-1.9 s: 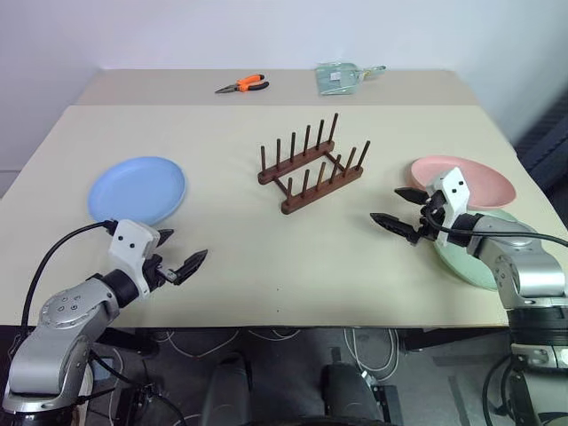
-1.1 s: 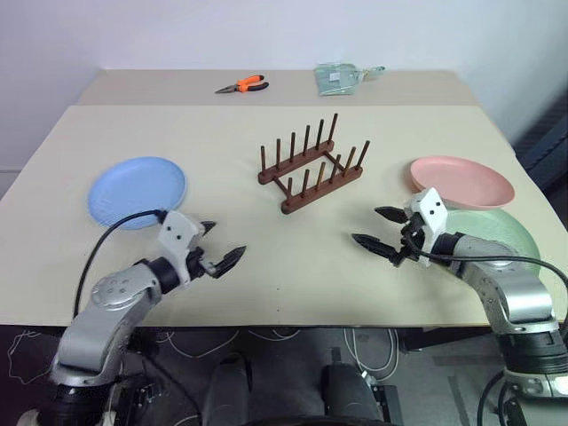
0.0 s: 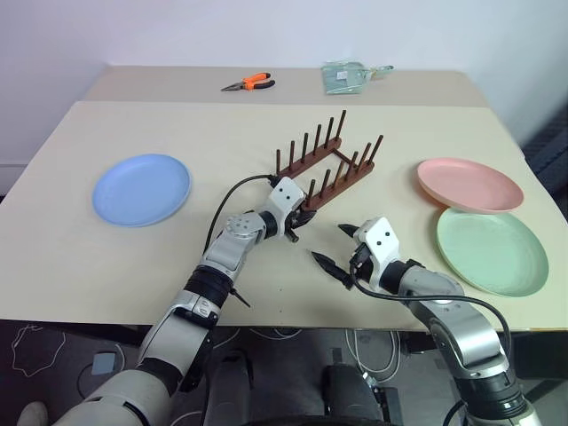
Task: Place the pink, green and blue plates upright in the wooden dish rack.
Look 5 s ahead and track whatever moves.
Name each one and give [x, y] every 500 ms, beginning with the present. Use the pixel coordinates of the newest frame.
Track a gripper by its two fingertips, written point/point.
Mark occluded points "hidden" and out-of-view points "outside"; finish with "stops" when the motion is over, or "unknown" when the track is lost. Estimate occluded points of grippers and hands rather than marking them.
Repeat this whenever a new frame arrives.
wooden dish rack: [326, 163] [344, 205] [338, 203] [338, 194] [336, 183] [337, 177] stops
pink plate: [470, 185] [470, 185] [467, 185] [463, 183] [463, 182] [468, 182] [488, 168] [476, 115] [420, 110] [402, 118] [400, 117]
left gripper: [296, 197]/[317, 210] [300, 228]/[308, 245] [278, 220]/[288, 247] [294, 217]/[300, 228] [294, 214]/[299, 218] [319, 230]/[321, 233] [320, 234]/[322, 237] [303, 214]/[305, 217] [287, 211]/[290, 213] [289, 218]/[292, 220] [293, 225]/[295, 228]
right gripper: [311, 251]/[337, 225] [352, 258]/[380, 232] [365, 253]/[371, 247] [377, 231]/[382, 227] [378, 218]/[391, 208] [439, 199]/[460, 172] [464, 191]/[472, 182] [444, 154]/[453, 148] [415, 131]/[421, 127] [404, 130]/[410, 127] [407, 124]/[413, 121]

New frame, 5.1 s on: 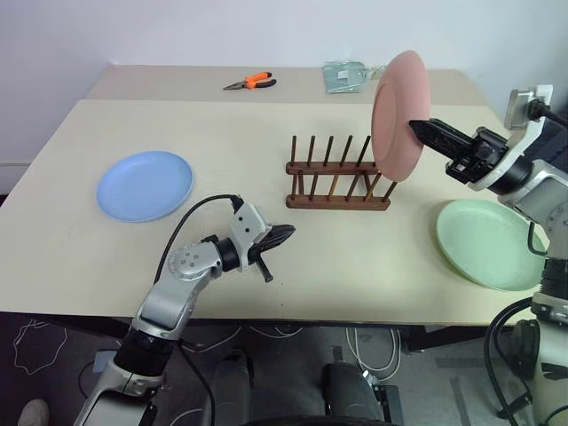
pink plate: [400, 116] [401, 137] [401, 149] [397, 148] [395, 147] [396, 147] [390, 145] [386, 145] [386, 145] [387, 143] [393, 143]
green plate: [493, 245] [496, 247] [498, 248] [495, 243] [500, 206] [499, 65] [366, 94] [365, 107] [352, 112] [343, 137] [350, 139]
left gripper: [294, 226]/[296, 229] [295, 226]/[297, 230] [302, 230]/[304, 233] [319, 236]/[320, 240] [316, 234]/[318, 238] [302, 224]/[304, 227] [275, 216]/[277, 219] [281, 218]/[283, 222] [281, 221]/[283, 224] [275, 213]/[288, 230] [169, 207]/[178, 218]
right gripper: [408, 122]/[414, 120] [462, 106]/[476, 105] [479, 153]/[514, 147] [437, 245]/[466, 228] [466, 202]/[474, 194] [532, 37]/[539, 32] [375, 66]/[382, 63] [367, 78]/[373, 76] [358, 81]/[364, 79] [337, 92]/[343, 91] [289, 152]/[305, 118]

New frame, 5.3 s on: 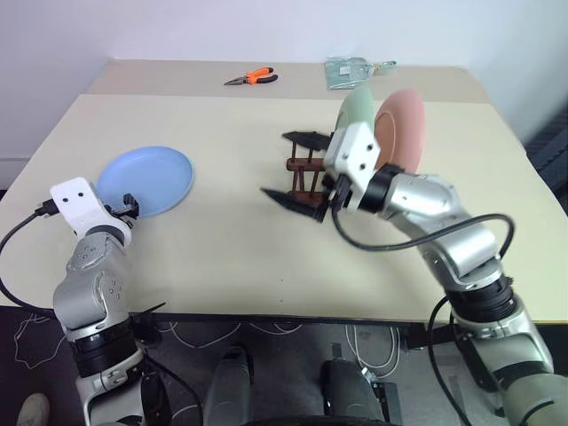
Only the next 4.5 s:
pink plate: [397, 143] [394, 143] [394, 143] [390, 142] stops
green plate: [354, 140] [351, 139] [351, 139] [347, 139] stops
blue plate: [145, 182] [144, 181] [193, 129] [220, 122] [258, 96] [282, 96] [294, 116] [298, 130] [305, 138] [303, 139]
left gripper: [106, 203]/[113, 210] [121, 201]/[124, 208] [146, 146]/[150, 148] [168, 134]/[173, 137] [131, 131]/[155, 131] [173, 169]/[201, 176] [225, 194]/[247, 208] [231, 196]/[253, 211] [230, 199]/[251, 215] [207, 206]/[228, 221]
right gripper: [260, 188]/[281, 135] [248, 218]/[269, 170] [258, 209]/[274, 160] [242, 189]/[246, 170] [248, 148]/[258, 143] [268, 119]/[285, 116] [283, 113]/[299, 113] [284, 103]/[309, 95] [382, 93]/[412, 72] [413, 164]/[439, 146]

